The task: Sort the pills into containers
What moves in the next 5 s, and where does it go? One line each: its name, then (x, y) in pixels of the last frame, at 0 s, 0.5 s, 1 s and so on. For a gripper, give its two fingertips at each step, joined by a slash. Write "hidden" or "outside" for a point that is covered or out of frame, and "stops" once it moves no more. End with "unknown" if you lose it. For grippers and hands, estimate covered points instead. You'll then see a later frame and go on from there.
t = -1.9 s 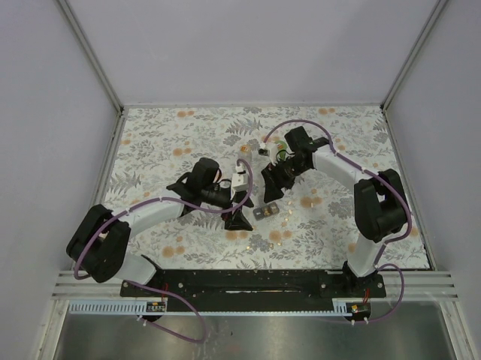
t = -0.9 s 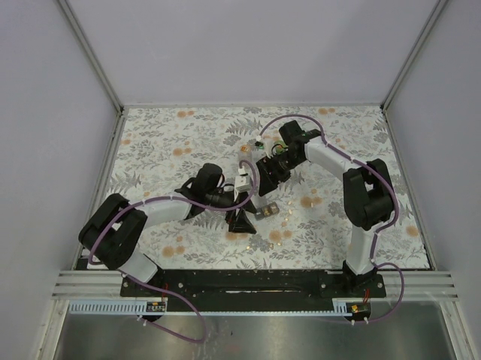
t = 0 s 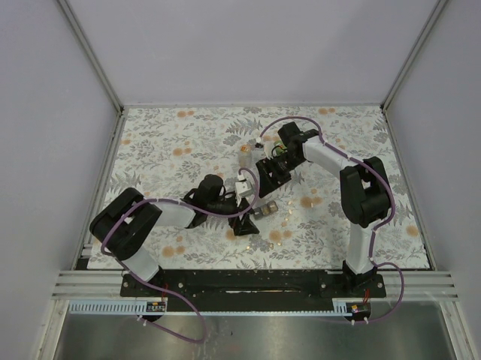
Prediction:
robot's left gripper: (255, 213)/(260, 231) (252, 206)/(260, 226) (252, 206)/(260, 226) (253, 206)/(261, 224) (255, 208)/(261, 222) (257, 208)/(262, 219) (258, 210)/(261, 219) (258, 213)/(261, 222) (256, 206)/(259, 216) stops
robot's right gripper: (260, 196)/(269, 191) (261, 197)/(270, 192) (262, 198)/(272, 192) (263, 198)/(272, 192) (264, 199)/(273, 193) (264, 199)/(274, 194) (268, 199)/(277, 193) (272, 196)/(281, 190) (271, 194)/(281, 189) (267, 183)/(275, 179) (264, 182)/(271, 178)

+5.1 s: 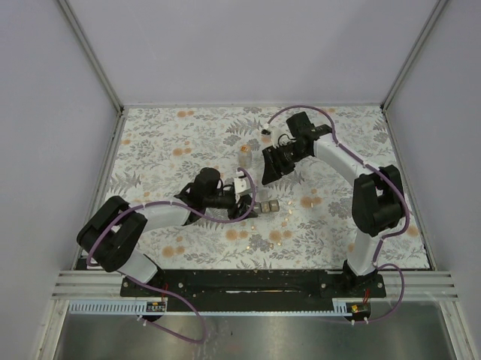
robot's right gripper: (262, 184)/(269, 179) (263, 192)/(269, 188) (263, 196)/(269, 191) (262, 199)/(270, 191) (262, 201)/(269, 192) (261, 206)/(267, 199) (261, 207)/(266, 201) (261, 206)/(265, 202) (259, 209)/(261, 206) (260, 209)/(262, 207) (261, 205)/(263, 204)

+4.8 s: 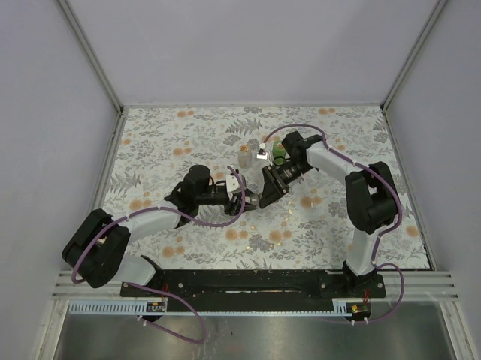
grey pill organizer: (263, 200) (263, 200) (263, 200) (263, 199) (264, 208) stops
robot's left gripper: (255, 196)/(256, 206) (255, 196)/(256, 207) (255, 196)/(256, 207) (255, 195)/(256, 206) (255, 209)/(254, 220) (256, 207)/(254, 218) (254, 205)/(252, 217) (256, 202)/(255, 213) stops
robot's right gripper: (260, 207)/(263, 205) (261, 205)/(263, 204) (261, 205)/(262, 205) (260, 203)/(262, 203) (261, 204)/(264, 203) (261, 209)/(263, 207) (260, 213)/(261, 212) stops

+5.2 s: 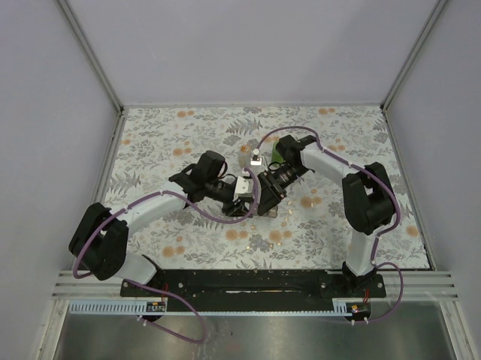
grey pill organizer: (263, 211) (259, 205) (256, 198) (254, 184) (254, 190) (256, 196) (257, 200) stops
robot's left gripper: (255, 205)/(254, 216) (255, 205)/(253, 216) (246, 195)/(246, 204) (244, 183)/(247, 191) (247, 196)/(251, 203) (248, 199)/(252, 207) (248, 198)/(254, 210) (245, 192)/(255, 209) (220, 163)/(235, 179) (181, 146)/(201, 155) (151, 140)/(176, 143)
robot's right gripper: (259, 214)/(261, 211) (261, 208)/(263, 206) (269, 185)/(276, 178) (272, 186)/(281, 175) (272, 187)/(281, 176) (272, 189)/(281, 178) (272, 189)/(281, 178) (275, 189)/(285, 178) (297, 171)/(315, 162) (320, 164)/(343, 160) (330, 165)/(356, 165)

